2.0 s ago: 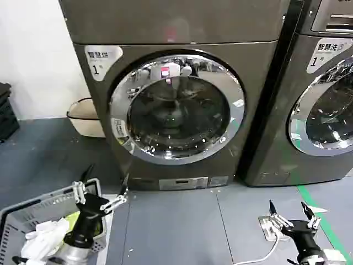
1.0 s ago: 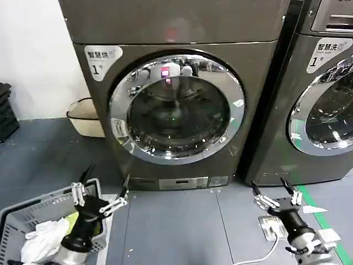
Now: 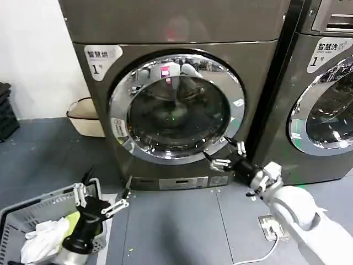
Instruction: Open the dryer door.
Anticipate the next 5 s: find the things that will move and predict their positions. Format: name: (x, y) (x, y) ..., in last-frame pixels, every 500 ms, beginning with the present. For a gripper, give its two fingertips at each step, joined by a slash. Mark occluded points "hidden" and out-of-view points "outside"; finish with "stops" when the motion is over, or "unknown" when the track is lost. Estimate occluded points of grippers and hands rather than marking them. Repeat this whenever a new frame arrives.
round chrome-rimmed glass dryer door: (177, 110) (177, 110) (177, 110) (177, 110) (177, 110) (177, 110) (177, 110) (177, 113) (176, 116) (176, 121) (177, 129)
left gripper: (95, 165)/(132, 176) (95, 165)/(132, 176) (95, 165)/(131, 176) (94, 165)/(131, 175) (93, 164)/(130, 175) (92, 164)/(129, 175) (86, 164)/(124, 174) (71, 160)/(108, 169) (57, 156)/(91, 164) (57, 151)/(89, 160) (68, 145)/(97, 156)
right gripper: (203, 152)/(224, 136) (182, 142)/(203, 126) (166, 139)/(185, 122) (145, 141)/(163, 123) (126, 139)/(145, 121) (113, 141)/(132, 121) (107, 143)/(125, 125) (107, 151)/(125, 130) (108, 158)/(126, 136) (118, 174)/(128, 145) (132, 196)/(134, 157)

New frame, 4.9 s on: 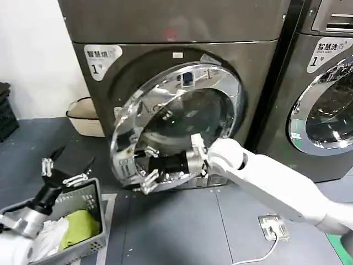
round chrome-rimmed glass dryer door: (176, 127) (180, 138) (186, 144) (201, 154) (223, 165) (246, 172) (264, 174) (287, 173) (299, 171) (306, 159) (310, 146)
left gripper: (65, 146)/(95, 157) (79, 140)/(105, 154) (123, 145)/(138, 180) (153, 148)/(166, 184) (178, 148)/(191, 181) (200, 147)/(215, 178) (221, 147)/(236, 178) (238, 147)/(253, 177) (252, 143)/(265, 173) (259, 139)/(275, 168) (264, 136)/(282, 164)
right gripper: (131, 190)/(131, 155) (136, 219)/(143, 164) (162, 202)/(167, 162) (213, 183)/(222, 151) outside outside outside outside outside outside outside

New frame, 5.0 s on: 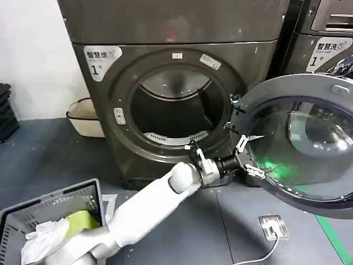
left gripper: (264, 136)/(282, 164) (253, 142)/(268, 172) (191, 142)/(206, 169) (132, 159)/(148, 172) (73, 177)/(90, 176) (27, 195)/(46, 182) (32, 215)/(56, 197) (34, 222)/(59, 201) stops

